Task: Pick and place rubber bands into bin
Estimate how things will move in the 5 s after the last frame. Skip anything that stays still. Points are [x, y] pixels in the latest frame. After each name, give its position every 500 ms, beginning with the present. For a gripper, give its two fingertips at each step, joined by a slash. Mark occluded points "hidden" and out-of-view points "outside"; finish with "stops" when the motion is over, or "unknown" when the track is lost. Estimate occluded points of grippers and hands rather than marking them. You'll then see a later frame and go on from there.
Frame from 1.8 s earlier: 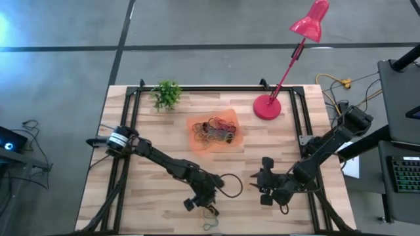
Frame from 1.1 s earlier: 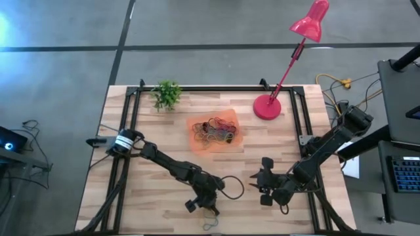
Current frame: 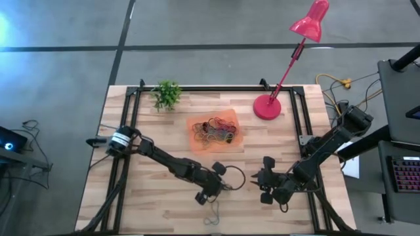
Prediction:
robot's left gripper: [224, 188]/[221, 192] [225, 182]/[223, 187] [224, 186]/[223, 187] [227, 182]/[227, 182] [220, 143]/[220, 143] [209, 130]/[209, 130] [209, 130]/[209, 131] [209, 131]/[209, 134] [209, 162]/[207, 166] [208, 182]/[206, 185] [209, 187]/[206, 190]

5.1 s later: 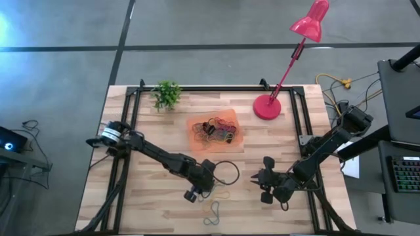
grey rubber band: [211, 191] [212, 191] [212, 190] [212, 189] [214, 188] [216, 185] [221, 174] stops
robot's left gripper: [210, 187]/[208, 191] [210, 189]/[208, 192] [211, 191]/[209, 195] [210, 188]/[208, 191] [207, 190]/[206, 192] [210, 186]/[210, 186] [215, 173]/[215, 173] [217, 167]/[217, 167] [216, 172]/[214, 176] [217, 168]/[215, 175] [217, 174]/[214, 180]

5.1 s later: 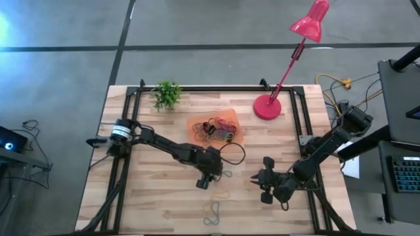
grey rubber band: [220, 174] [220, 176] [220, 176] [221, 176] [221, 175] [222, 170] [222, 163] [222, 152] [222, 140] [220, 134] [220, 134]
robot's left gripper: [216, 174]/[214, 180] [215, 177]/[212, 182] [214, 177]/[213, 178] [214, 173]/[214, 173] [217, 172]/[217, 172] [219, 172]/[219, 172] [220, 171]/[220, 171] [223, 166]/[223, 166] [222, 150]/[222, 151] [215, 131]/[215, 131] [215, 132]/[215, 132]

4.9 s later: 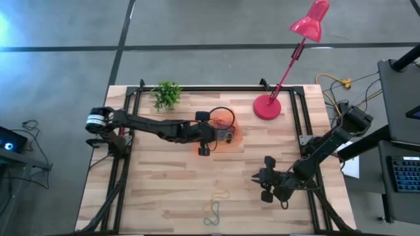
robot's left gripper: [215, 132]/[215, 132] [215, 132]/[215, 133] [217, 142]/[217, 147] [212, 180]/[209, 184] [206, 202]/[202, 205] [206, 206]/[203, 209] [209, 204]/[205, 208] [209, 205]/[207, 207] [208, 206]/[208, 206] [211, 203]/[211, 203] [210, 201]/[208, 203]

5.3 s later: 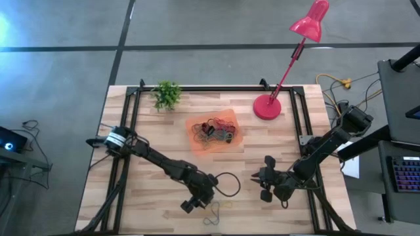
yellow rubber band: [219, 205] [219, 205] [219, 205] [219, 205] [219, 205] [218, 206] [218, 207] [218, 207] [222, 196] [227, 185] [226, 185]
teal rubber band: [212, 214] [212, 214] [212, 214] [212, 214] [213, 215] [213, 215] [213, 215] [213, 214] [221, 200] [227, 187] [228, 187]
robot's left gripper: [210, 203]/[205, 208] [212, 203]/[209, 208] [213, 205]/[209, 211] [214, 205]/[211, 211] [215, 208]/[212, 212] [215, 208]/[213, 211] [216, 209]/[214, 212] [218, 206]/[218, 206] [226, 193]/[226, 193] [227, 179]/[227, 179] [227, 178]/[227, 179]

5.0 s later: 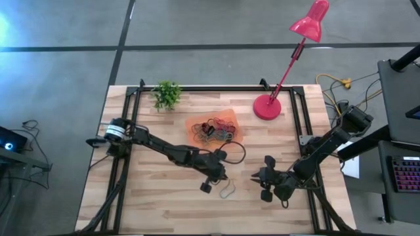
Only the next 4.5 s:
yellow rubber band: [226, 185] [224, 184] [223, 184] [225, 179] [219, 159] [214, 139] [212, 132] stops
robot's left gripper: [227, 178]/[227, 179] [224, 178]/[223, 181] [224, 178]/[224, 179] [227, 174]/[227, 174] [221, 135]/[221, 135] [213, 119]/[213, 119] [213, 123]/[213, 123] [218, 119]/[218, 119] [217, 121]/[217, 121] [215, 123]/[215, 123]

